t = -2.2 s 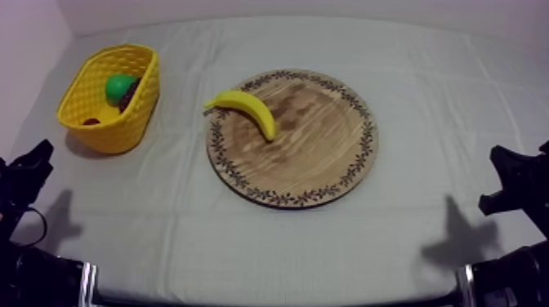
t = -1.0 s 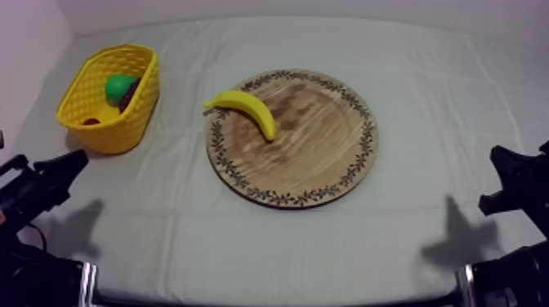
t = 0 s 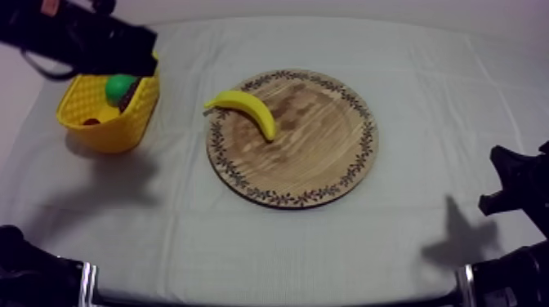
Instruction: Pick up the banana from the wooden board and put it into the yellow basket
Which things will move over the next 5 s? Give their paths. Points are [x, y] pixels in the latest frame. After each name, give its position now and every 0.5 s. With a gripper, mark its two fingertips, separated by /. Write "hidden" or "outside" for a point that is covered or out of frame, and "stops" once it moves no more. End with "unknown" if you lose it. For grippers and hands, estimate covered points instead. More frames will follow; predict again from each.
yellow banana: [248, 106] [248, 106] [248, 106] [248, 106] [248, 106] [248, 106] [248, 106] [248, 106] [248, 106] [250, 105] [253, 94]
robot's left gripper: [149, 74]/[149, 74] [215, 43]/[216, 43] [226, 35]/[226, 35] [221, 37]/[221, 37] [206, 55]/[240, 27] [208, 76]/[253, 40] [217, 106]/[258, 78] [228, 118]/[266, 92] [230, 121]/[266, 100] [239, 114]/[255, 105] [243, 104]/[259, 95]

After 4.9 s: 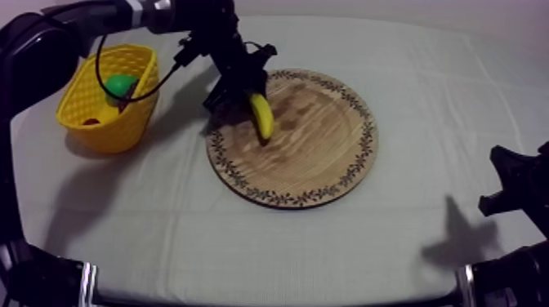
yellow banana: [252, 102] [257, 63] [243, 38] [195, 40] [135, 55] [91, 61] [88, 71] [100, 87] [109, 99] [106, 103] [106, 103]
robot's left gripper: [242, 109]/[257, 100] [243, 74]/[260, 63] [231, 42]/[250, 29] [183, 47]/[202, 36] [123, 60]/[142, 52] [83, 61]/[101, 54] [86, 66]/[103, 62] [101, 88]/[118, 84] [95, 93]/[133, 86] [84, 80]/[131, 67] [76, 78]/[103, 70]

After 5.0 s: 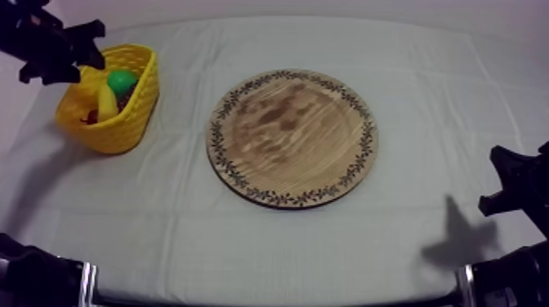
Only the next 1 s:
robot's left gripper: [76, 78]/[103, 70] [55, 99]/[60, 97] [40, 144]/[41, 144]

